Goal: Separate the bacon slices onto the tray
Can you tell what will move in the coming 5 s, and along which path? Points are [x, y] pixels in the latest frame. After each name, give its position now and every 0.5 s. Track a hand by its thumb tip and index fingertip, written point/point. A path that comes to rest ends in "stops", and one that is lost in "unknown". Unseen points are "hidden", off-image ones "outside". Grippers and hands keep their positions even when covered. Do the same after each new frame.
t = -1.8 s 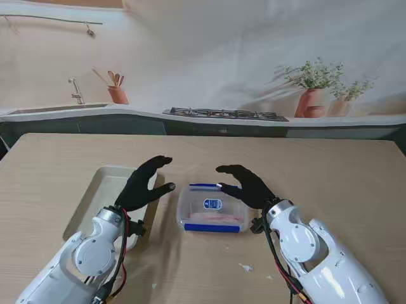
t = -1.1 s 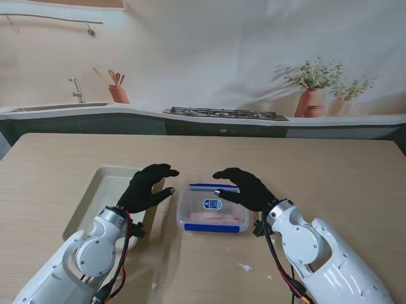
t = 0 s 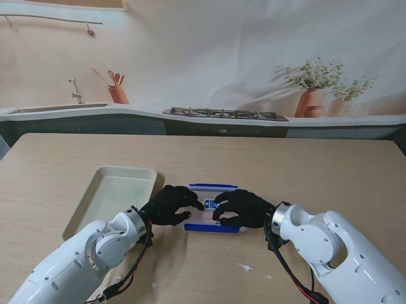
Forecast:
right black-gloved robot hand: [217, 222]/[213, 219] [216, 225]/[213, 222] [216, 228]/[213, 225] [215, 230]/[213, 227] [215, 234]/[215, 229] [216, 221]/[215, 215] [216, 197]/[214, 190] [217, 191]/[213, 187] [220, 189]/[215, 186] [220, 188]/[214, 186] [221, 190]/[216, 183]

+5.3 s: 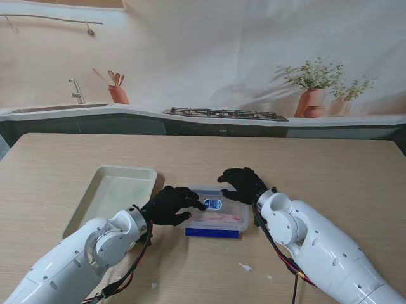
left black-gloved robot hand: [190, 215]/[206, 209] [190, 215]/[205, 205] [187, 203]/[181, 194] [175, 202]/[165, 198] [177, 210]/[168, 206] [179, 213]/[172, 208] [181, 214]/[175, 208] stops
right black-gloved robot hand: [221, 191]/[218, 181] [221, 189]/[218, 175] [225, 186]/[223, 171] [240, 189]/[246, 184] [243, 197]/[251, 195] [240, 200]/[249, 198] [238, 202]/[248, 200] [237, 203]/[247, 200] [237, 202]/[247, 199] [237, 200]/[247, 198] [237, 196]/[247, 195]

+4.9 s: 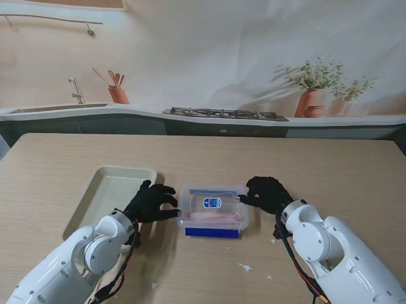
right black-gloved robot hand: [237, 197]/[247, 196] [238, 191]/[246, 193] [239, 188]/[246, 193] [239, 186]/[246, 191] [240, 188]/[247, 194] [239, 190]/[247, 196] [238, 188]/[247, 195] stops

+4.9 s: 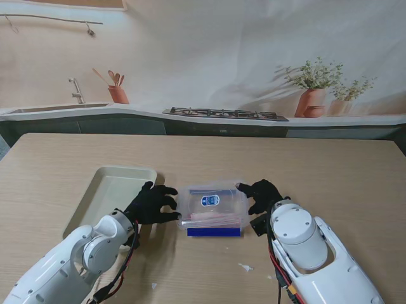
clear plastic lid with blue label: [211, 202] [212, 202] [213, 201] [213, 203] [213, 203] [212, 201] [212, 201] [214, 199] [222, 191] [247, 179] [284, 172]
left black-gloved robot hand: [181, 216]/[175, 208] [181, 216]/[176, 208] [181, 216]/[176, 208] [182, 216]/[177, 208] [182, 216]/[177, 208] [182, 215]/[178, 206] [182, 210]/[183, 195] [181, 207]/[184, 189] stops
right black-gloved robot hand: [236, 185]/[247, 196] [239, 190]/[248, 199] [242, 196]/[249, 202] [239, 195]/[246, 201] [238, 198]/[245, 202] [236, 195]/[245, 200] [235, 193]/[244, 198] [238, 190]/[247, 195] [247, 181]/[256, 187] [271, 174]/[280, 182] [304, 169]/[311, 181]

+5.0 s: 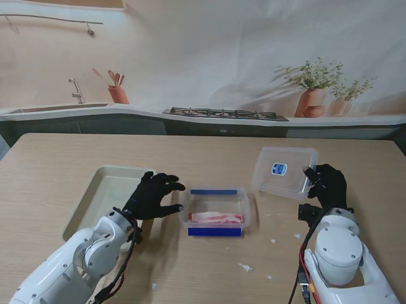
clear plastic lid with blue label: [284, 172] [296, 180] [293, 190] [291, 195] stops
left black-gloved robot hand: [183, 207]/[185, 189] [184, 208]/[186, 189] [184, 208]/[186, 189] [184, 208]/[186, 189] [184, 208]/[186, 189] [184, 209]/[185, 189] [183, 210]/[185, 189] [184, 210]/[185, 189] [188, 208]/[189, 189] [203, 200]/[202, 191] [215, 206]/[211, 198]
right black-gloved robot hand: [304, 169]/[311, 181] [314, 182]/[320, 192] [316, 193]/[329, 193] [315, 193]/[336, 185] [305, 188]/[321, 172] [276, 202]/[282, 177] [256, 211]/[255, 179] [242, 217]/[238, 186] [240, 219]/[235, 188] stops

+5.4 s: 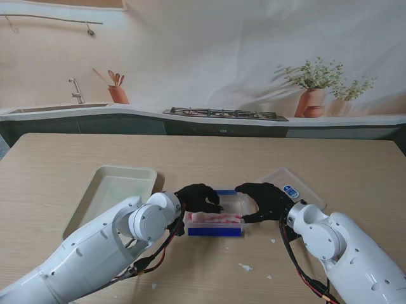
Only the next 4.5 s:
left black-gloved robot hand: [223, 210]/[218, 203] [228, 213]/[223, 206] [231, 215]/[224, 210] [233, 216]/[226, 209] [233, 216]/[227, 208] [232, 215]/[226, 206] [229, 215]/[225, 205] [224, 219]/[224, 209] [220, 224]/[222, 213] [219, 226]/[222, 215]

